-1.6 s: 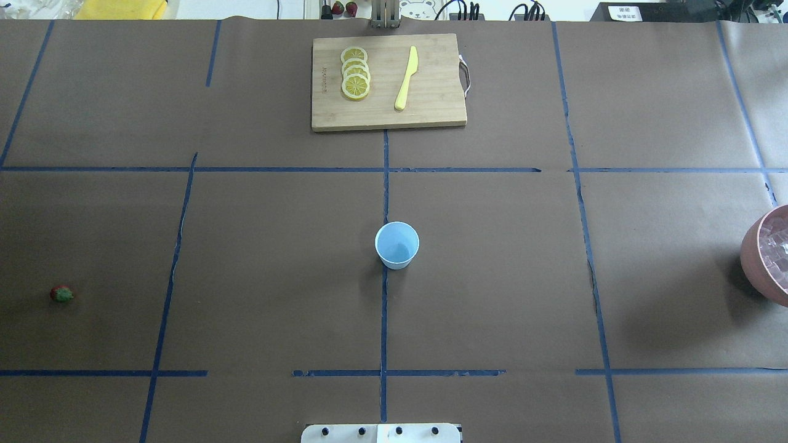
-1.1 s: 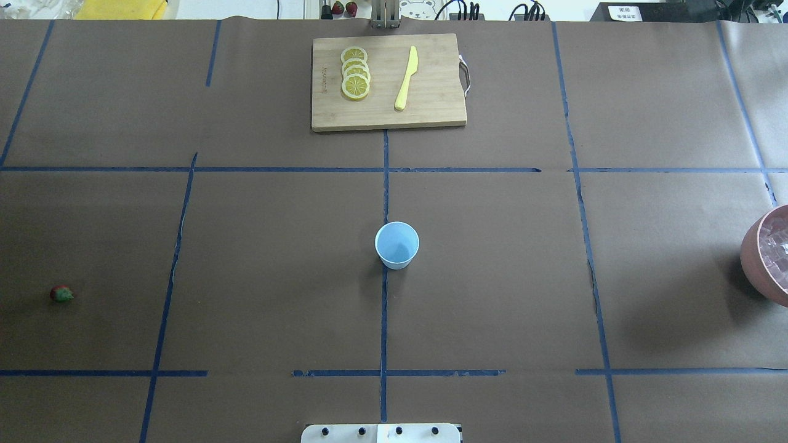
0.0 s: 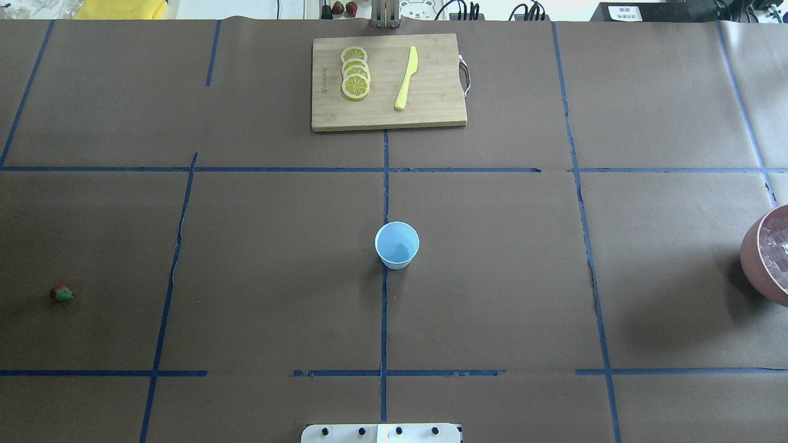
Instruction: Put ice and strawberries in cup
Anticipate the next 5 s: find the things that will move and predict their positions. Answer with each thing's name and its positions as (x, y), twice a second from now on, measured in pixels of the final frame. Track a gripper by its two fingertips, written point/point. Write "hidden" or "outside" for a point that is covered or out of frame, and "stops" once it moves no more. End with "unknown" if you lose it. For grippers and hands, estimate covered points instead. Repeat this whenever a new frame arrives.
robot's right gripper: outside outside outside outside (785, 247)/outside (786, 250)/outside (785, 252)/outside (785, 254)/outside (787, 252)/outside (787, 243)/outside (780, 207)/outside

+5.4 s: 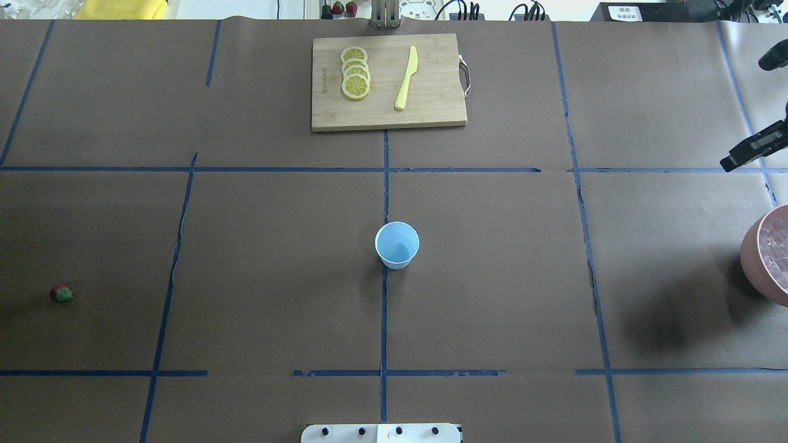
clear ice cube: (728, 161) (592, 177) (484, 208) (432, 230) (417, 237) (402, 245) (396, 253) stops
robot's right gripper: (723, 168)/(736, 162) (577, 172)/(592, 169) (464, 210)/(479, 208) (419, 237)/(435, 235) (399, 241)/(414, 239) (393, 243)/(410, 241) (379, 241)/(426, 234) (443, 208)/(496, 202) (550, 201)/(604, 189) (673, 205)/(723, 184) (784, 212)/outside

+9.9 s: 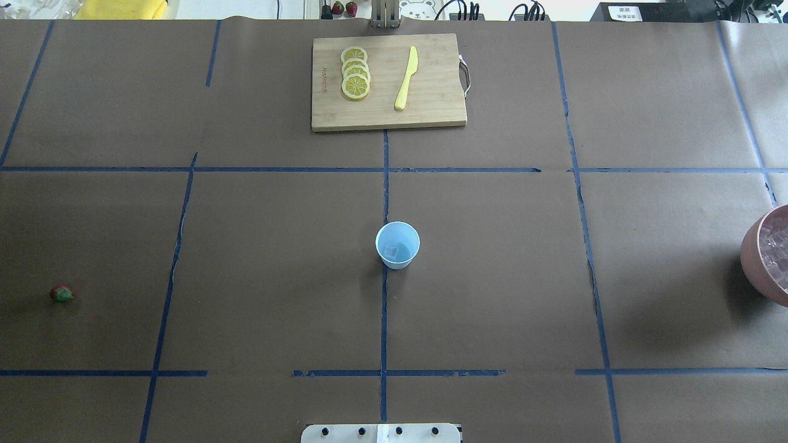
clear ice cube: hidden hidden hidden (744, 150) (566, 176) (477, 208) (401, 241) (399, 245) (401, 250) stops
robot's right gripper: outside outside outside (709, 157)/(720, 150) (553, 178)/(568, 175) (439, 227)/(455, 226) (392, 242)/(407, 240) (388, 243)/(405, 242) (377, 238)/(421, 234) (462, 219)/(517, 213) (588, 217)/(642, 206)

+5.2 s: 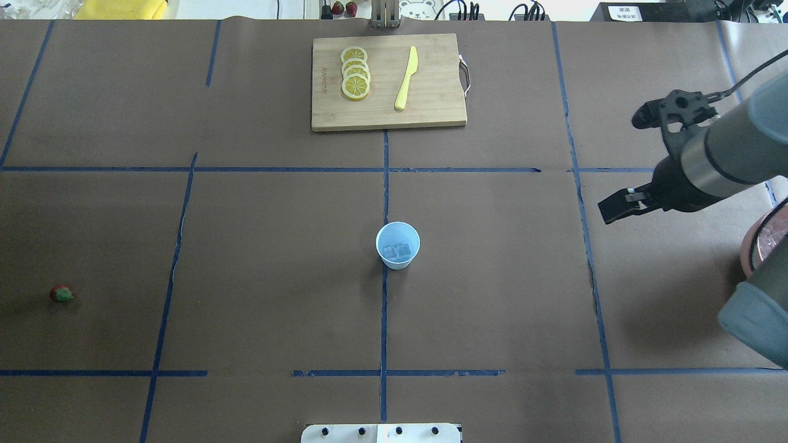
robot's right gripper: (648, 223)/(699, 211) (750, 239)/outside (780, 250)/outside (787, 258)/outside outside (787, 271)/outside outside outside outside outside outside

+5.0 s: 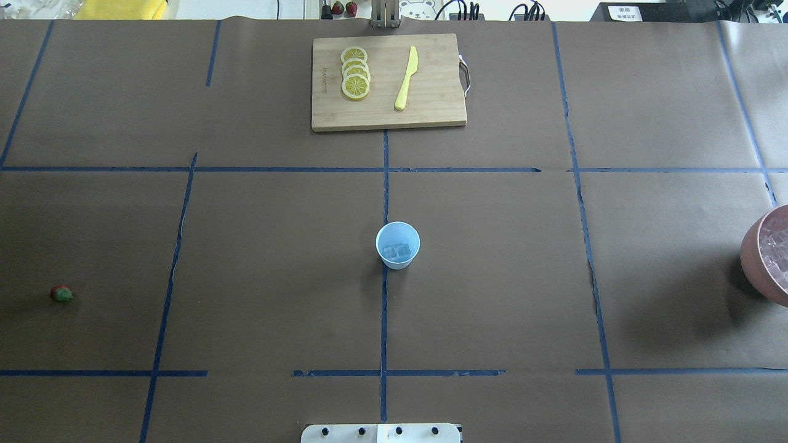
clear ice cube: hidden (759, 205) (639, 183) (504, 197) (419, 225) (399, 238) (396, 247) stops
robot's left gripper: outside outside outside outside outside outside outside outside outside outside/(14, 211) (11, 245)/(59, 241)
robot's right gripper: outside (766, 213)/(779, 208) (631, 182)/(644, 179) (483, 198)/(497, 197) (406, 228)/(419, 227) (392, 239)/(404, 238) (378, 239)/(417, 237) (402, 202)/(455, 202) (489, 150)/(544, 149) (608, 126)/(661, 119) (661, 127)/(713, 117)

